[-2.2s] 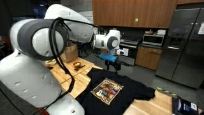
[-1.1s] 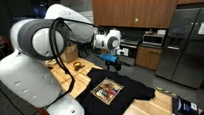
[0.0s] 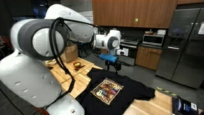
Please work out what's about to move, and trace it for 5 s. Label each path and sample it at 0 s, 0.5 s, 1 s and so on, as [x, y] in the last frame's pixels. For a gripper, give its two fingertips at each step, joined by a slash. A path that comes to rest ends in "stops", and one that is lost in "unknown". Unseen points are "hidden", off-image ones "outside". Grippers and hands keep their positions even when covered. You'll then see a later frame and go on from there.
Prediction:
gripper: [116, 74]/[108, 71] [116, 74]/[108, 71] [115, 75]/[108, 71] [113, 77]/[106, 72] [124, 81]/[118, 75] [132, 85]/[126, 79] [133, 86]/[127, 79] [137, 85]/[132, 78] [146, 86]/[140, 79] [153, 88]/[146, 82] [154, 89]/[146, 83]

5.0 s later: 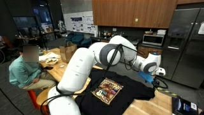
gripper: [154, 89]/[146, 83] [154, 89]/[146, 83] [154, 89]/[146, 83] [154, 90]/[146, 84] [155, 93]/[147, 86] [153, 95]/[146, 88] [154, 94]/[146, 88] [156, 95]/[148, 89] [156, 96]/[148, 90] [156, 98]/[148, 92] [154, 98]/[150, 95]

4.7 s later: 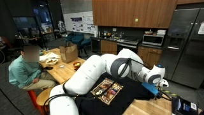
gripper: [156, 99]/[149, 94] [153, 97]/[151, 96] [150, 93]/[150, 93] [147, 92]/[147, 92] [143, 92]/[142, 92] [138, 88]/[137, 88] [133, 86]/[133, 86] [129, 83]/[129, 83] [126, 82]/[125, 81] [123, 83]/[122, 83] [119, 84]/[119, 84]

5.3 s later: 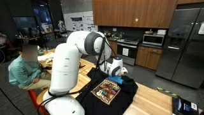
gripper: [118, 85]/[118, 85] [117, 86]/[117, 85] [118, 88]/[115, 87] [118, 85]/[112, 83] [113, 80]/[107, 77] [114, 80]/[107, 77] [111, 77]/[104, 74] [106, 74]/[100, 72] [104, 74]/[97, 72] [100, 74]/[93, 73] [98, 74]/[91, 74]

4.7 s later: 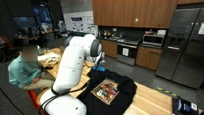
gripper: [99, 75]/[93, 73] [97, 74]/[91, 74] [94, 73]/[88, 73] [93, 73]/[87, 73] [92, 72]/[86, 72] [92, 72]/[86, 72] [92, 72]/[86, 72] [92, 73]/[85, 73] stops

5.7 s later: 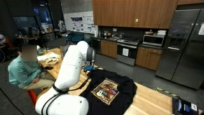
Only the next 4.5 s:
gripper: [92, 73]/[86, 74] [93, 74]/[89, 75] [90, 74]/[90, 74] [92, 74]/[92, 74] [94, 72]/[94, 72] [94, 74]/[94, 74] [99, 77]/[99, 77] [103, 80]/[103, 80] [105, 83]/[104, 82] [104, 77]/[99, 75]

